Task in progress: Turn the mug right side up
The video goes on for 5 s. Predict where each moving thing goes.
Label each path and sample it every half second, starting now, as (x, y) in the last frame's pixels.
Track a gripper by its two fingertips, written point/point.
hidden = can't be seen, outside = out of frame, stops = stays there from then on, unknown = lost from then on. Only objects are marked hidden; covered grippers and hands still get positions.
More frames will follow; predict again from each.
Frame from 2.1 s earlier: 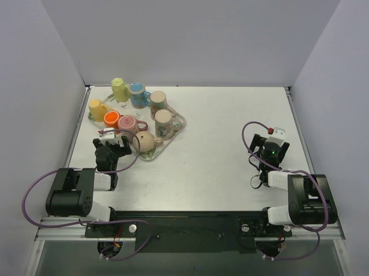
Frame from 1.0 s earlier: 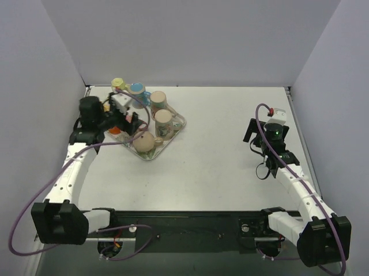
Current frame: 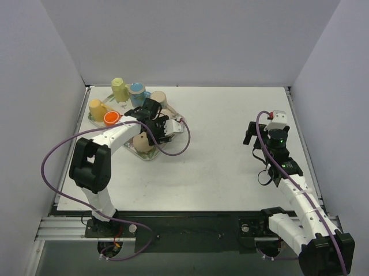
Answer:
round tan mug: (145, 141) (142, 143) (142, 145) (142, 141) (154, 134) (159, 132) (172, 132) (217, 134) (265, 139) (266, 143) (268, 143)
robot's left gripper: (159, 131)/(160, 144) (157, 138)/(158, 146) (157, 139)/(158, 143) (148, 127)/(150, 130) (162, 113)/(164, 115) (164, 112)/(166, 114) (172, 112)/(173, 114) (149, 101)/(160, 105) (142, 106)/(154, 117) (160, 118)/(168, 131) (184, 110)/(186, 127)
robot's right gripper: (247, 131)/(267, 133) (247, 132)/(267, 134) (245, 132)/(265, 134) (191, 141)/(208, 137) (168, 120)/(175, 118) (170, 135)/(176, 133) (161, 134)/(161, 134) (208, 136)/(209, 135) (252, 142)/(253, 142) (251, 141)/(258, 143) (247, 132)/(264, 134)

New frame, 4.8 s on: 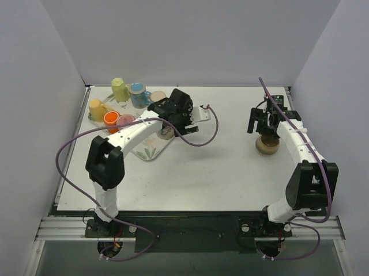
cream mug with blue pattern: (164, 124) (164, 124) (164, 127) (164, 130) (168, 124) (176, 130) (199, 142) (239, 141) (241, 138) stops
robot's left gripper: (180, 114)/(184, 131) (181, 115)/(182, 129) (176, 119)/(176, 124) (170, 119)/(171, 123) (172, 110)/(174, 112) (184, 114)/(185, 115) (168, 100)/(179, 109) (146, 101)/(159, 115) (142, 112)/(148, 128) (141, 112)/(145, 126) (137, 123)/(137, 124)
robot's right gripper: (249, 132)/(265, 135) (249, 136)/(266, 139) (248, 136)/(265, 138) (234, 138)/(251, 137) (192, 131)/(203, 132) (182, 127)/(187, 128) (198, 139)/(199, 139) (232, 135)/(233, 135) (229, 130)/(239, 131) (228, 121)/(246, 122) (230, 123)/(249, 124)

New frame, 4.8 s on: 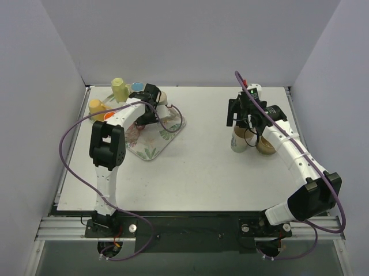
pink patterned mug: (130, 129) (137, 126) (155, 125) (178, 130) (200, 135) (211, 133) (213, 135) (214, 137) (214, 137) (214, 137) hidden
orange mug: (113, 122) (115, 123) (115, 123) (115, 123) (115, 123) (115, 123) (115, 123) (115, 123) (122, 124) (132, 124) (154, 124)
robot's left gripper: (137, 118)/(139, 125) (142, 120)/(143, 122) (159, 108)/(161, 110) (169, 112)/(170, 114) (141, 96)/(156, 107) (125, 103)/(138, 116) (128, 115)/(133, 127) (126, 111)/(129, 124) (127, 116)/(127, 118) (137, 107)/(138, 109) (163, 109)/(164, 110)
robot's right gripper: (231, 122)/(249, 123) (221, 127)/(240, 125) (180, 131)/(193, 130) (162, 125)/(163, 125) (198, 132)/(199, 132) (203, 136)/(204, 136) (198, 133)/(213, 133) (201, 125)/(218, 125) (202, 128)/(220, 127) (184, 135)/(200, 131) (158, 132)/(169, 128)

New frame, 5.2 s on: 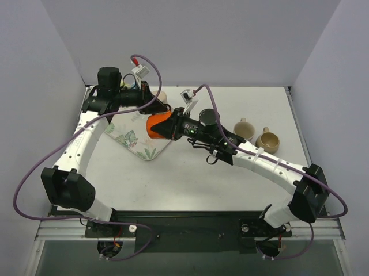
orange mug: (160, 125) hidden (208, 161) (209, 164) stops
yellow mug: hidden hidden hidden hidden (101, 110) hidden (105, 110) (124, 112) (157, 118) (165, 122) (163, 123)
robot's left gripper: (167, 108)/(168, 109) (139, 99)/(152, 108) (128, 105)/(140, 116) (118, 113)/(124, 126) (108, 100)/(111, 113) (107, 111)/(107, 112) (111, 108)/(112, 110) (131, 95)/(133, 97) (167, 103)/(168, 104) (174, 108)/(175, 110) (175, 111)/(176, 113)
robot's right gripper: (153, 128)/(154, 128) (186, 152)/(187, 152) (198, 168)/(198, 168) (197, 169)/(205, 165) (192, 158)/(204, 152) (192, 159)/(205, 152) (192, 156)/(206, 150) (182, 149)/(195, 142) (164, 134)/(173, 127) (167, 132)/(174, 126) (165, 133)/(170, 130)

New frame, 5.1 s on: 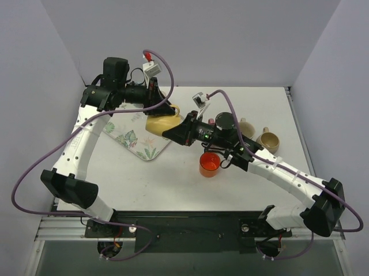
yellow mug: (163, 124) (212, 145) (247, 166) (240, 170) stops
cream mug with red coral pattern: (159, 106) (159, 106) (159, 106) hidden (159, 106) (160, 109) (162, 115) (156, 102) (167, 112) (176, 120) (193, 127)
robot's left gripper: (175, 110)/(176, 112) (158, 95)/(168, 106) (143, 93)/(156, 108) (155, 99)/(161, 116) (173, 97)/(169, 113) (173, 104)/(169, 115) (169, 106)/(169, 109) (156, 85)/(159, 87) (171, 94)/(173, 96) (181, 102)/(183, 104) (181, 102)/(188, 111)
robot's right gripper: (164, 133)/(165, 133) (198, 145)/(198, 144) (238, 167)/(239, 167) (228, 170)/(233, 170) (227, 159)/(244, 159) (229, 161)/(245, 161) (229, 161)/(246, 161) (211, 143)/(228, 141) (188, 123)/(203, 119) (179, 120)/(188, 116) (191, 128)/(192, 128)

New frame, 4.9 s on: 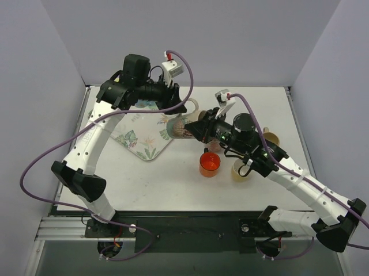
cream mug with red coral pattern: (186, 125) (240, 136) hidden (268, 174) stops
blue mug: (139, 95) (139, 95) (139, 95) (139, 95) hidden (139, 95) (139, 96) (141, 97) (142, 99) (147, 104) (161, 114)
robot's left gripper: (182, 103)/(187, 110) (168, 94)/(177, 103) (146, 98)/(157, 106) (144, 95)/(154, 105) (156, 92)/(157, 107) (154, 84)/(151, 96) (154, 88)/(152, 97) (151, 91)/(151, 94) (145, 86)/(148, 89) (143, 89)/(146, 90) (160, 98)/(162, 99)
robot's right gripper: (186, 125)/(187, 125) (228, 134)/(229, 134) (265, 164)/(266, 164) (260, 164)/(264, 165) (259, 149)/(280, 156) (259, 152)/(280, 159) (258, 152)/(279, 159) (258, 152)/(279, 158) (248, 150)/(269, 154) (194, 140)/(212, 134) (166, 116)/(182, 112)

